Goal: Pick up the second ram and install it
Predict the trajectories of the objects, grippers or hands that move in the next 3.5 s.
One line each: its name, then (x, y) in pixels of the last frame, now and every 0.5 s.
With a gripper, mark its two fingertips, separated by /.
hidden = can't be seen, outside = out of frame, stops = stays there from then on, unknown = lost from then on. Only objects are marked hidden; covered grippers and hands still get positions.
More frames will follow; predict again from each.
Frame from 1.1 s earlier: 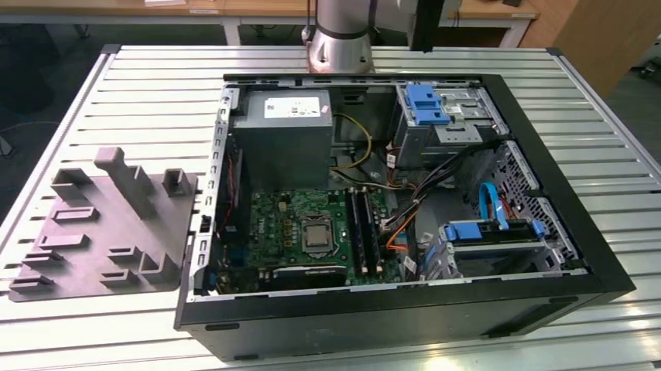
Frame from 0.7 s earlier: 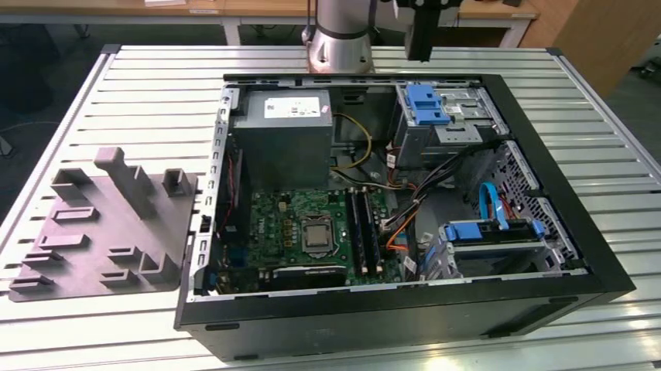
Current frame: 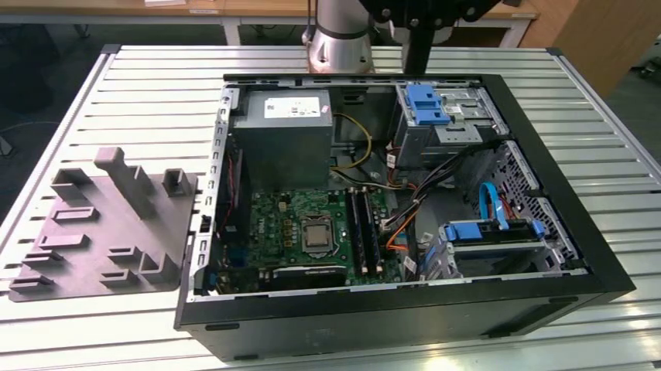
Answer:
gripper: (412, 80)/(411, 80) (409, 90)/(409, 90) (407, 100)/(406, 100) (404, 111)/(404, 111) (402, 119)/(401, 119) (400, 127)/(399, 127) (398, 135)/(397, 135) (396, 143)/(395, 143)

